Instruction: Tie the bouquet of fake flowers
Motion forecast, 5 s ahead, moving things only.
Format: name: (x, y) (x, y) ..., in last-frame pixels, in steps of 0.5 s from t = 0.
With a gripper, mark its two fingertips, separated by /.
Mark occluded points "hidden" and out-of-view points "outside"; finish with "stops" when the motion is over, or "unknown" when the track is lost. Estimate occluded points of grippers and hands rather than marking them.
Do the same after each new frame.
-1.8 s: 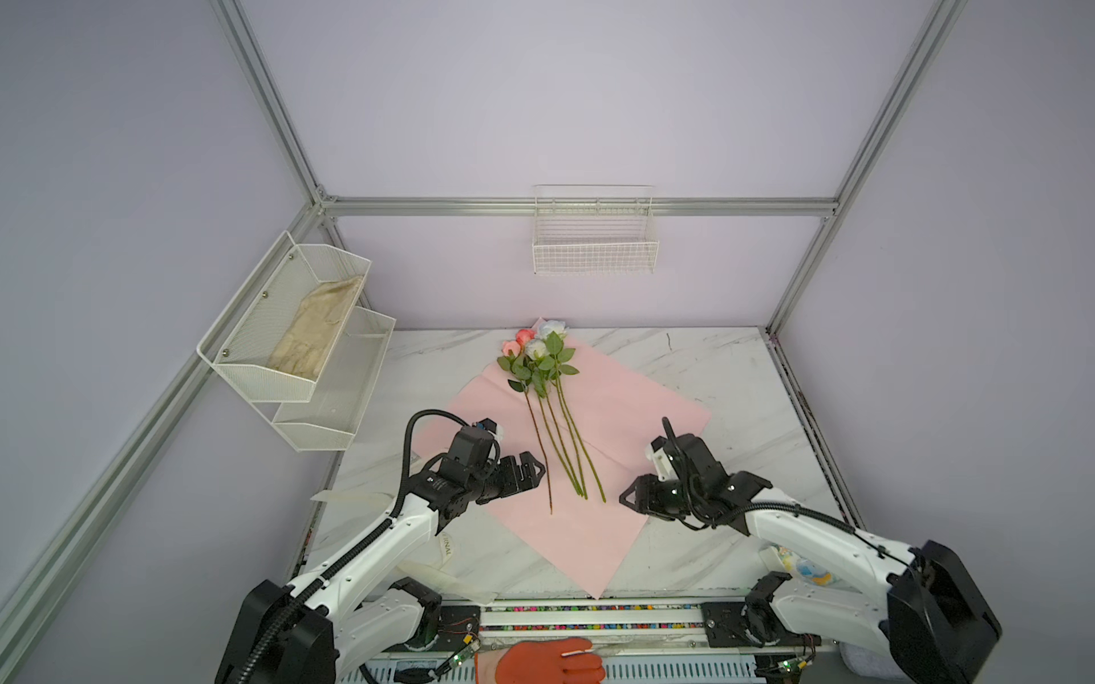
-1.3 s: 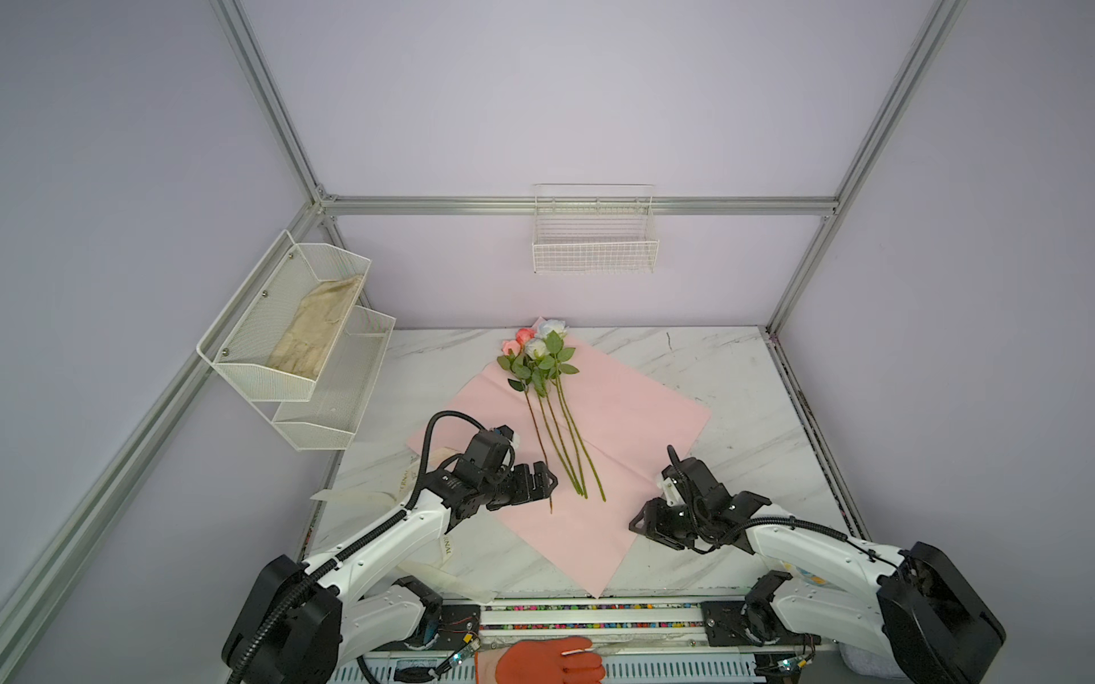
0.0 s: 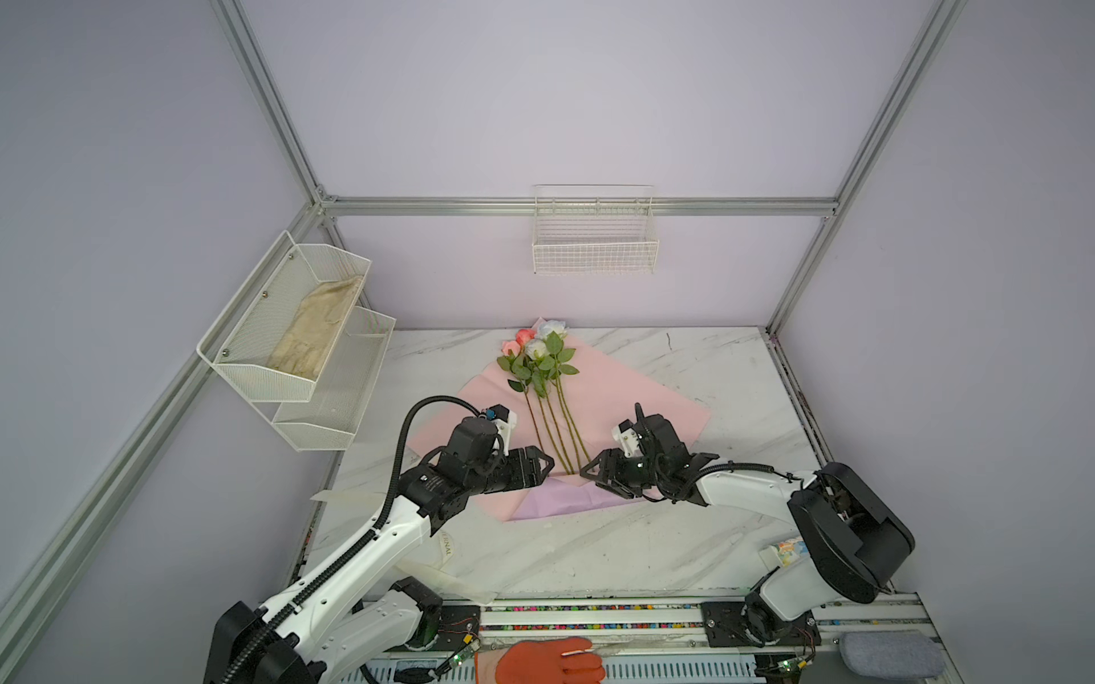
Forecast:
robot's left gripper: (527, 468)/(553, 463) (554, 492)/(571, 489) (543, 506)/(558, 502) (533, 513)/(548, 510) (528, 517)/(542, 514) (528, 516)/(541, 514) (528, 516)/(541, 513) (500, 498)/(520, 490) (483, 462)/(499, 455) (431, 475)/(448, 465) (437, 470)/(459, 455)
robot's right gripper: (581, 474)/(595, 483) (579, 474)/(596, 485) (596, 462)/(616, 472) (622, 492)/(623, 492) (636, 497)/(638, 497) (601, 479)/(602, 479) (560, 508)/(561, 508) stops

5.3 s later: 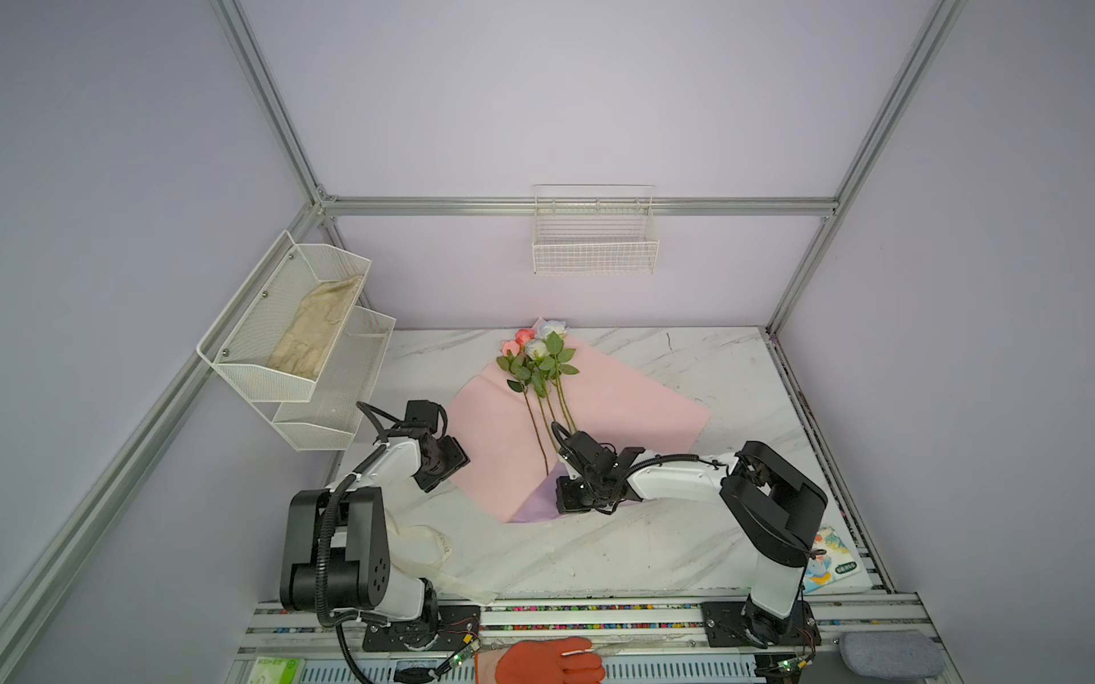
pink and purple wrapping paper: (563, 434) (571, 431) (571, 431) (565, 432) (568, 429) (579, 425) (591, 425) stops
robot's left gripper: (441, 479)/(463, 462) (464, 463)/(485, 443) (476, 467)/(492, 442) (469, 481)/(484, 453) (479, 464)/(486, 452) (503, 441)/(503, 441) (535, 430)/(535, 430) (549, 433)/(549, 433) (551, 433)/(552, 433) (557, 430)/(557, 430) (557, 431)/(566, 429)
robot's right gripper: (558, 506)/(559, 506) (558, 505)/(558, 505) (557, 505)/(558, 505) (557, 505)/(558, 505) (555, 504)/(556, 504) (554, 504)/(555, 504) (553, 503)/(554, 503) (555, 504)/(558, 504) (561, 482)/(575, 485) (550, 474)/(567, 479) (563, 485)/(565, 485)

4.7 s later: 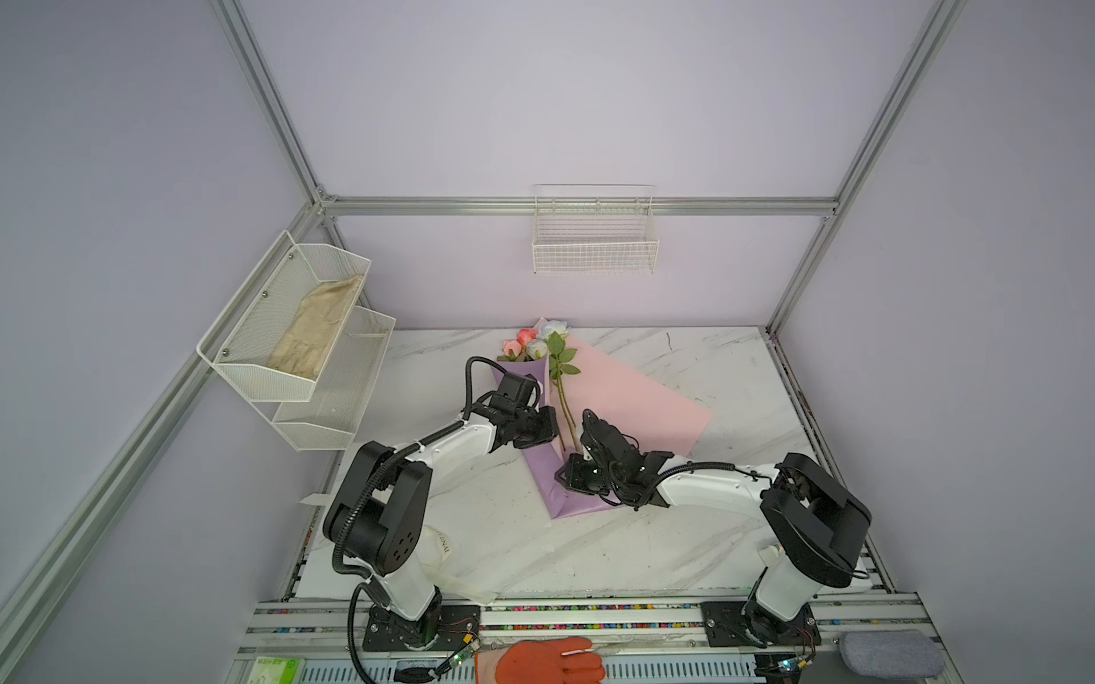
robot's left gripper: (559, 432)/(559, 432) (551, 432)/(569, 427) (553, 438)/(563, 435) (556, 458)/(564, 455) (557, 462)/(566, 459) (559, 461)/(567, 458) (559, 456)/(570, 452) (562, 468)/(569, 466) (565, 467)/(571, 465) (534, 441)/(542, 437) (531, 435)/(538, 431)
robot's right gripper: (555, 476)/(562, 478) (569, 490)/(570, 491) (576, 490)/(578, 491) (586, 496)/(587, 496) (587, 483)/(601, 488) (566, 499)/(569, 500) (580, 518)/(583, 519) (580, 511)/(583, 512) (567, 503)/(571, 504) (575, 509)/(576, 509) (575, 509)/(576, 509)

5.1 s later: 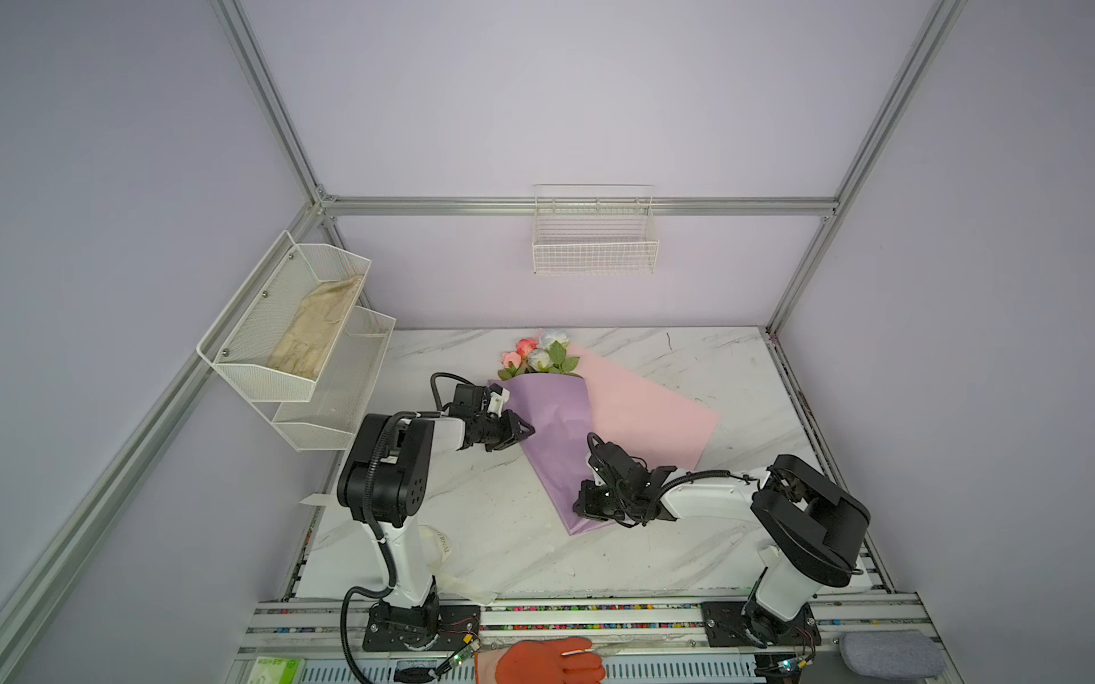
robot's left gripper: (527, 435)/(534, 431) (506, 403)/(513, 399) (492, 384)/(501, 380) (493, 366)/(504, 360) (570, 470)/(576, 469) (582, 507)/(585, 507) (581, 514)/(584, 513) (582, 511)/(586, 511) (602, 516)/(607, 516) stops
robot's right gripper: (575, 509)/(576, 509) (575, 509)/(576, 510) (575, 509)/(576, 509) (575, 509)/(576, 509) (581, 512)/(582, 512) (591, 516)/(592, 516) (588, 509)/(588, 509) (592, 501)/(595, 502) (669, 465)/(675, 470) (689, 462)/(703, 473) (686, 458)/(699, 469)

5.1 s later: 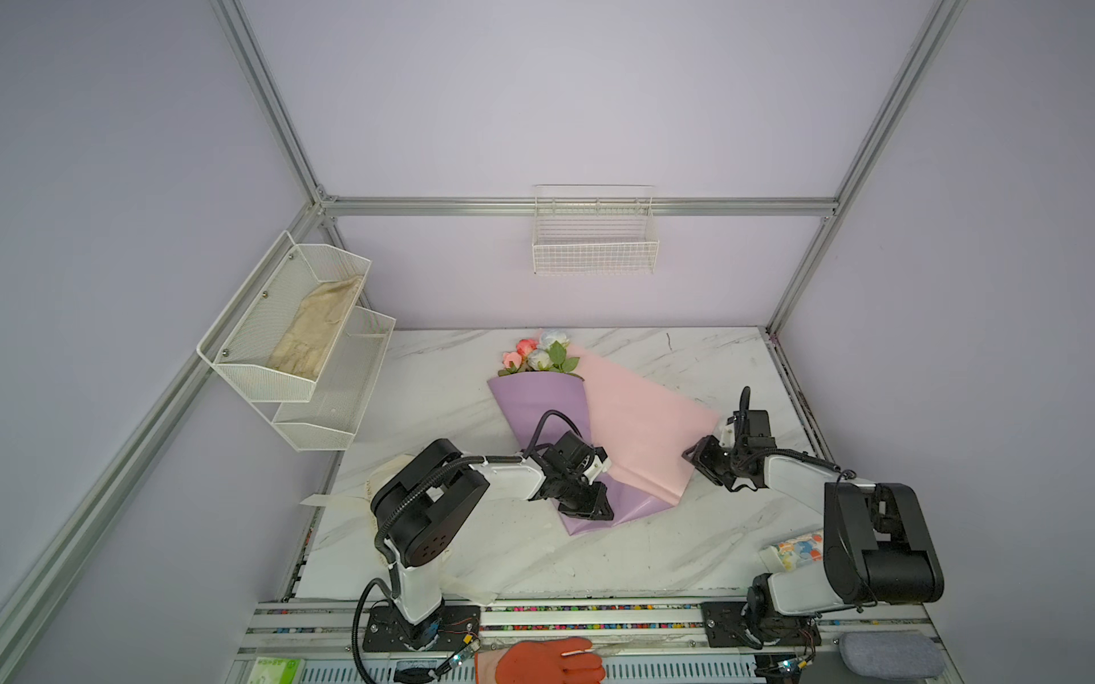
pink and purple wrapping paper: (604, 434) (602, 433) (602, 430) (602, 429) (601, 431) (604, 434) (604, 433) (605, 432) (604, 426) (597, 422) (586, 422)
robot's left gripper: (609, 518)/(613, 518) (609, 518)/(613, 518) (609, 518)/(612, 518) (608, 517)/(612, 518) (608, 517)/(612, 517) (608, 517)/(612, 517) (615, 507)/(622, 509) (617, 516)/(622, 517) (618, 513)/(622, 514) (623, 490)/(626, 490) (588, 473)/(590, 473)
robot's right gripper: (684, 455)/(696, 466) (668, 444)/(676, 457) (683, 416)/(692, 431) (682, 418)/(689, 430) (671, 449)/(677, 466) (667, 459)/(671, 478) (668, 447)/(672, 454) (668, 438)/(671, 444) (672, 424)/(672, 424) (651, 405)/(651, 405) (626, 403)/(626, 403)

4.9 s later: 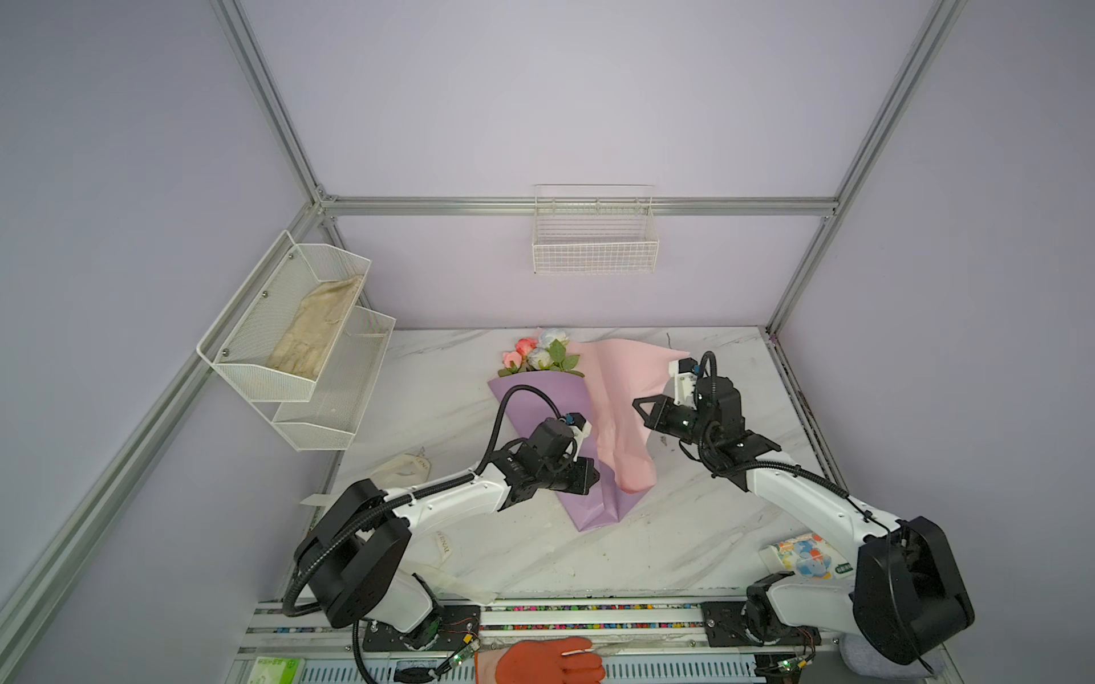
pink and purple wrapping paper: (590, 421) (566, 426) stops
robot's left gripper: (596, 477)/(599, 477) (560, 476)/(562, 475) (532, 466)/(544, 461) (543, 481)/(562, 475) (559, 468)/(573, 464) (559, 468)/(560, 468) stops
robot's right gripper: (633, 403)/(634, 403) (578, 406)/(579, 406) (544, 429)/(546, 429) (534, 428)/(537, 428) (534, 430)/(537, 431) (546, 420)/(565, 423) (589, 468)/(594, 470) (589, 509)/(592, 510) (582, 491)/(585, 492) (580, 527)/(582, 528) (573, 496)/(575, 497)

